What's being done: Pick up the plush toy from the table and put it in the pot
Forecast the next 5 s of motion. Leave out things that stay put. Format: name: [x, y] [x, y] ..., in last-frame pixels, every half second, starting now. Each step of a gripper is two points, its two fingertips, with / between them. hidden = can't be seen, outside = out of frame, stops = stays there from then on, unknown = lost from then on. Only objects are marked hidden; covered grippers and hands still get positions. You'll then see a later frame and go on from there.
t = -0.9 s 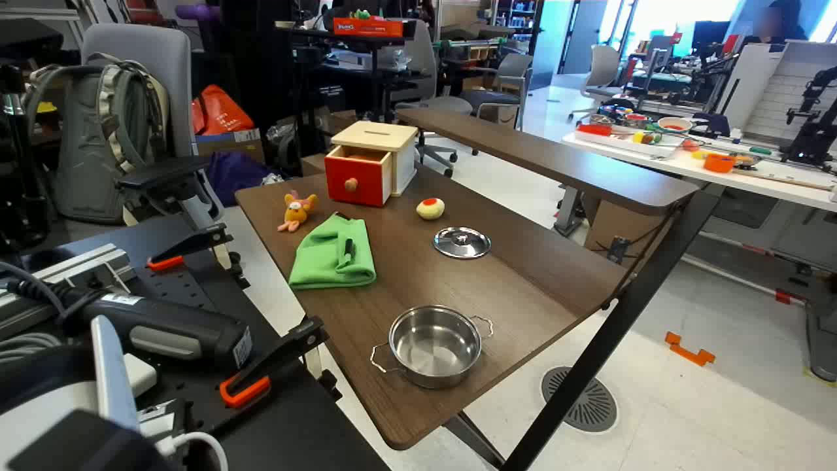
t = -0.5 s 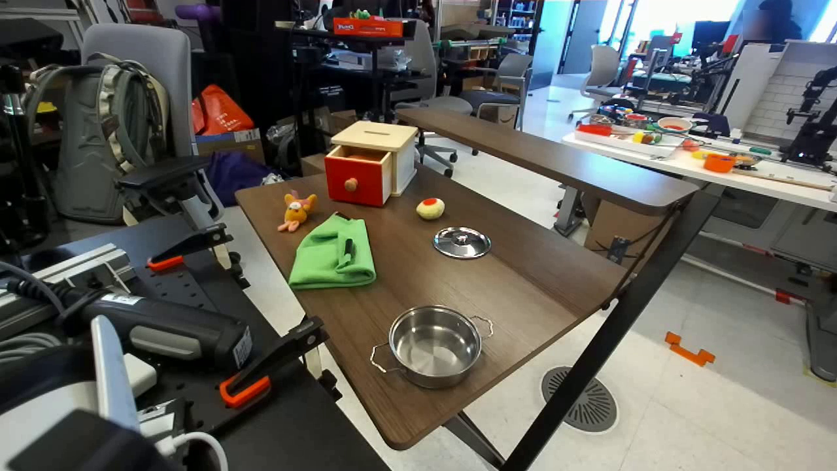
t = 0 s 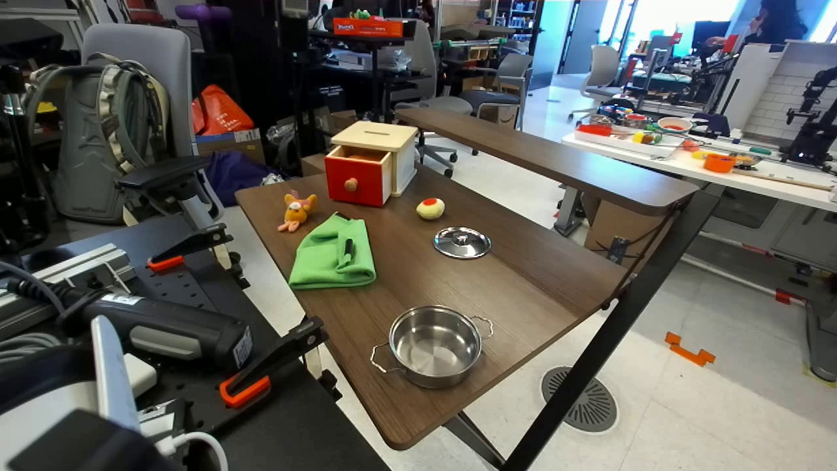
pale yellow plush toy with red spot: [430, 208] [430, 208] [430, 208] [430, 208] [430, 208] [430, 208] [430, 208] [429, 209] [421, 198] stops
gripper: [295, 50]/[278, 22] [368, 65]/[350, 34] [425, 117]/[413, 87] [441, 187]/[433, 159] [432, 202]/[424, 178] [441, 205]/[433, 181] [442, 214]/[434, 190] [433, 222]/[429, 209] [426, 209]/[424, 205] [409, 186]/[408, 182] [420, 191]/[418, 186]

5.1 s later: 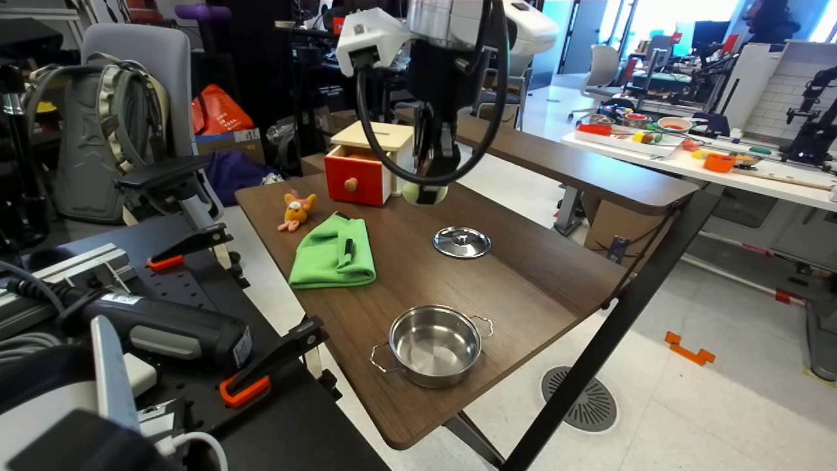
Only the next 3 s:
pale yellow plush toy with red spot: [424, 191] [434, 245] [435, 292] [437, 309] [434, 327] [429, 350] [434, 349]
gripper: [425, 204]/[423, 198] [436, 264]/[436, 256] [433, 311]/[434, 301] [436, 330]/[437, 320] [434, 346]/[436, 332] [430, 355]/[437, 308] [433, 352]/[441, 293]

